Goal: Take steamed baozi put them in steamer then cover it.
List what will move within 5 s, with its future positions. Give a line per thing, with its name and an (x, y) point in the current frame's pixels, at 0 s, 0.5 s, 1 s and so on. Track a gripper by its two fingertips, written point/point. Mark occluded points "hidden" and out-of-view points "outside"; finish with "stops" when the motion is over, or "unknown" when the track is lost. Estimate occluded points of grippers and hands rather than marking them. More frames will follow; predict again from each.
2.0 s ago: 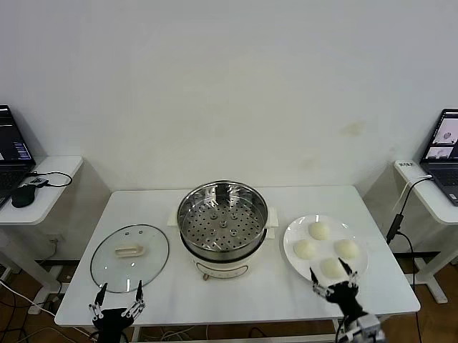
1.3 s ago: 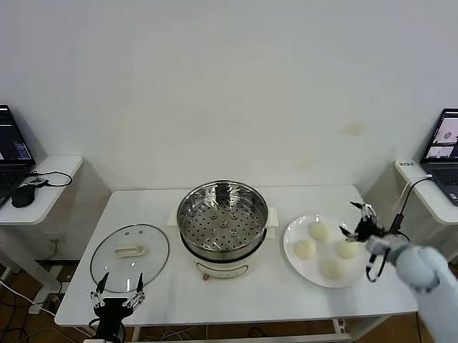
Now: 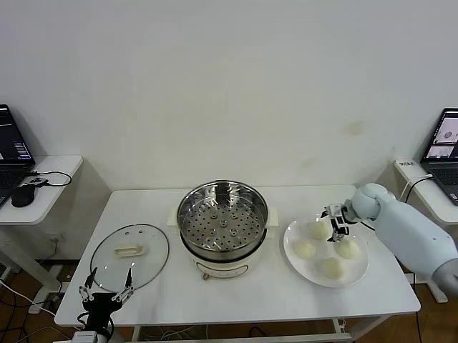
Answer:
white baozi: (319, 230) (319, 230) (321, 229) (317, 206) (270, 177) (243, 175) (230, 190) (219, 202) stops
robot's left gripper: (95, 268)/(129, 269) (95, 267)/(128, 268) (95, 265)/(128, 266) (98, 260)/(131, 262) (96, 259)/(129, 261) (90, 258)/(124, 258) (89, 256)/(123, 257) (86, 257)/(120, 258) (85, 258)/(119, 258) (83, 257)/(118, 257) (77, 258)/(112, 258)
robot's right gripper: (321, 221)/(326, 242) (319, 223)/(323, 241) (320, 220)/(324, 236) (309, 189)/(312, 206) (259, 158)/(265, 176) (217, 179)/(230, 194) (211, 196)/(227, 205) (210, 197)/(232, 207) (232, 174)/(251, 195) (297, 191)/(308, 217) (320, 221)/(329, 246)

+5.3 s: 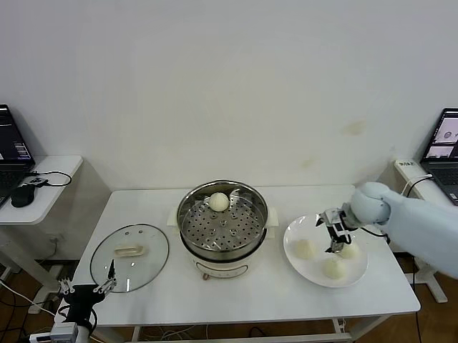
white baozi: (305, 249) (305, 249) (303, 247) (308, 233) (274, 201) (227, 197) (200, 211) (195, 218) stops
robot's left gripper: (76, 260)/(111, 260) (73, 261)/(108, 261) (74, 261)/(109, 261) (75, 260)/(110, 259) (78, 257)/(113, 257) (74, 257)/(109, 256) (74, 256)/(109, 255) (74, 256)/(110, 254) (81, 255)/(116, 254) (86, 260)/(121, 260) (86, 264)/(121, 264)
robot's right gripper: (316, 230)/(324, 254) (304, 237)/(310, 261) (303, 241)/(307, 258) (308, 223)/(312, 240) (278, 183)/(281, 202) (217, 190)/(220, 209) (197, 206)/(198, 224) (200, 203)/(203, 228) (248, 188)/(256, 214) (313, 214)/(322, 241) (333, 246)/(343, 273)

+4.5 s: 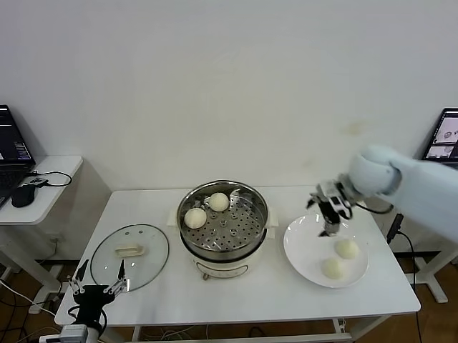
white baozi: (332, 268) (332, 268) (332, 268) (333, 267) (332, 250) (307, 204) (250, 195) (227, 216) (219, 234) stops
robot's left gripper: (86, 260)/(121, 260) (86, 264)/(121, 264) (83, 265)/(118, 265) (81, 265)/(116, 265) (81, 263)/(116, 263) (81, 260)/(116, 260) (74, 261)/(109, 260) (71, 261)/(107, 259) (73, 262)/(109, 260) (72, 260)/(108, 258) (75, 258)/(110, 258)
robot's right gripper: (313, 214)/(322, 241) (333, 246)/(343, 273) (336, 257)/(344, 283) (333, 262)/(337, 279) (332, 248)/(336, 263) (308, 194)/(311, 210) (243, 186)/(250, 203) (216, 218)/(228, 231) (213, 229)/(230, 242) (222, 197)/(241, 218) (293, 189)/(302, 216)

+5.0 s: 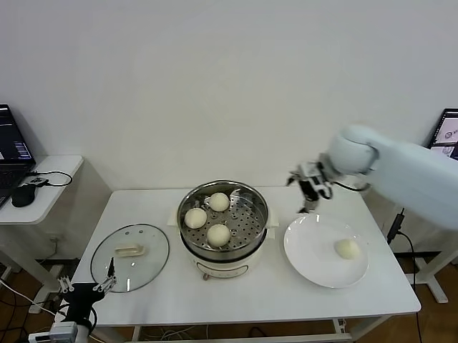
white baozi: (347, 249) (347, 249) (347, 249) (346, 249) (346, 247) (352, 238) (310, 191) (254, 193) (240, 208) (240, 215) (240, 215)
robot's right gripper: (293, 189)/(302, 216) (340, 220)/(348, 246) (354, 237)/(362, 262) (344, 237)/(350, 261) (346, 242)/(350, 259) (350, 231)/(354, 247) (308, 184)/(311, 202) (249, 184)/(251, 202) (242, 201)/(243, 219) (242, 199)/(243, 223) (248, 178)/(244, 204)

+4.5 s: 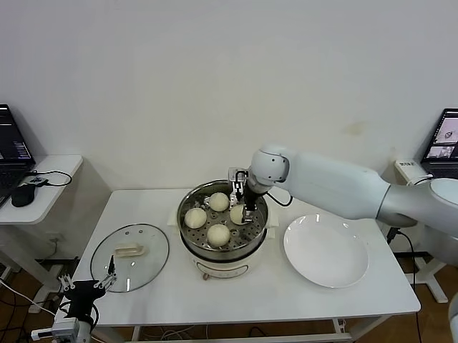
glass lid with cream handle: (130, 258) (130, 258) (130, 258) (130, 258) (130, 258) (130, 258) (130, 258) (130, 258) (130, 257) (124, 250) (114, 240)
robot's left gripper: (76, 257)/(111, 255) (78, 256)/(113, 255) (83, 261)/(118, 259) (75, 254)/(110, 257) (100, 251)/(118, 266) (117, 242)/(125, 259) (120, 235)/(125, 252) (119, 229)/(124, 246) (122, 230)/(126, 242) (126, 236)/(127, 238) (114, 229)/(115, 231)
robot's right gripper: (242, 199)/(243, 223) (248, 178)/(244, 204) (265, 162)/(246, 185) (335, 200)/(307, 209) (375, 241)/(345, 244) (385, 262)/(353, 263) (384, 271)/(353, 272) (380, 277)/(349, 277) (373, 278)/(343, 280) (370, 280)/(340, 282) (363, 282)/(334, 284)

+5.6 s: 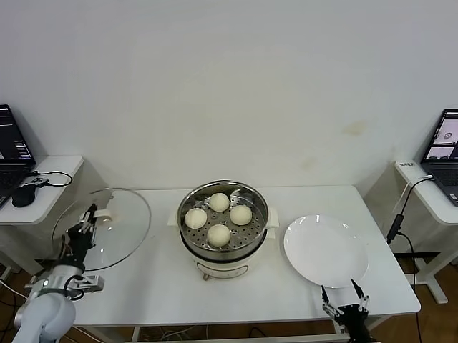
glass lid with cream handle: (102, 228) (150, 215) (188, 213) (217, 213) (223, 214) stops
robot's left gripper: (93, 206)/(94, 208) (139, 190)/(140, 192) (186, 182)/(187, 184) (218, 185)/(218, 187) (223, 188)/(223, 190) (222, 188)/(222, 190) (223, 188)/(223, 190) (222, 183)/(224, 195) (209, 186)/(218, 207) (156, 218)/(187, 234) (120, 267)/(154, 267)
robot's right gripper: (354, 281)/(325, 285) (342, 280)/(313, 285) (331, 281)/(304, 288) (326, 283)/(299, 290) (322, 286)/(296, 293) (321, 287)/(295, 296) (320, 288)/(293, 297) (318, 289)/(291, 298) (317, 289)/(291, 298) (316, 290)/(289, 300) (317, 293)/(289, 303)

